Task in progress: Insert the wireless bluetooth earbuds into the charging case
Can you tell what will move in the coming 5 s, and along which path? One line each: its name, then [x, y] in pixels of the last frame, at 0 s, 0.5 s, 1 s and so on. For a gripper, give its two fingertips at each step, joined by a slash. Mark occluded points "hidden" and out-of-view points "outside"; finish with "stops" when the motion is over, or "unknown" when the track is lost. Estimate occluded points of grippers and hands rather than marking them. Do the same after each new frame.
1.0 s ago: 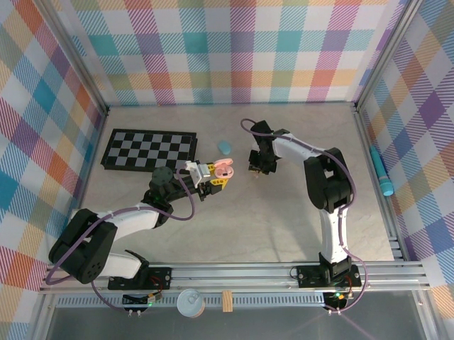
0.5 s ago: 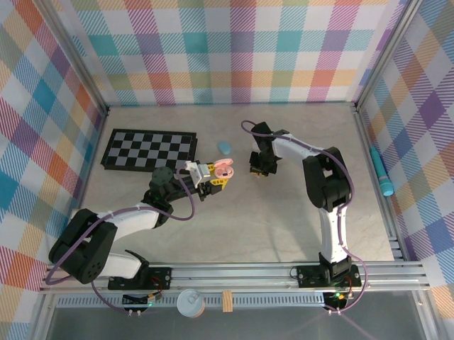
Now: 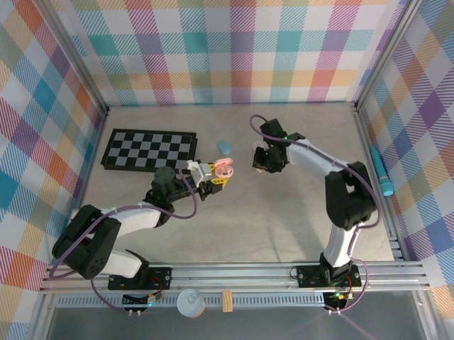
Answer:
pink charging case: [223, 169] [227, 161] stops
pink earbud: [259, 171] hidden hidden hidden hidden hidden hidden hidden [233, 164] hidden hidden
robot's left gripper: [223, 169]/[226, 177] [227, 164]/[231, 171] [231, 164]/[236, 171] [230, 162]/[235, 169] [230, 162]/[235, 169] [230, 162]/[235, 169] [230, 161]/[235, 168] [229, 159]/[234, 167] [228, 160]/[233, 168] [227, 158]/[232, 165] [227, 156]/[232, 164]
robot's right gripper: [256, 166]/[260, 167] [248, 154]/[252, 154] [229, 156]/[232, 156] [226, 160]/[229, 160] [222, 161]/[225, 161] [223, 160]/[227, 160] [225, 159]/[233, 158] [232, 155]/[245, 153] [230, 147]/[247, 147] [234, 153]/[248, 156] [229, 154]/[232, 161]

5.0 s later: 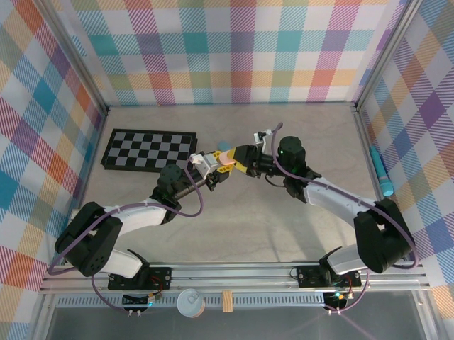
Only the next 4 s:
pink charging case: [227, 159] [230, 158] [244, 162] [253, 177] [258, 184] stops
robot's left gripper: [227, 156]/[232, 164] [224, 152]/[233, 164] [220, 164]/[234, 187] [223, 181]/[233, 204] [221, 180]/[233, 203] [179, 163]/[202, 176] [156, 166]/[181, 170] [151, 161]/[176, 163] [148, 172]/[171, 172]
robot's right gripper: [229, 154]/[232, 161] [229, 155]/[230, 158] [247, 160]/[249, 162] [252, 177]/[255, 179] [255, 179]/[264, 185] [270, 163]/[293, 169] [299, 162]/[325, 163] stops

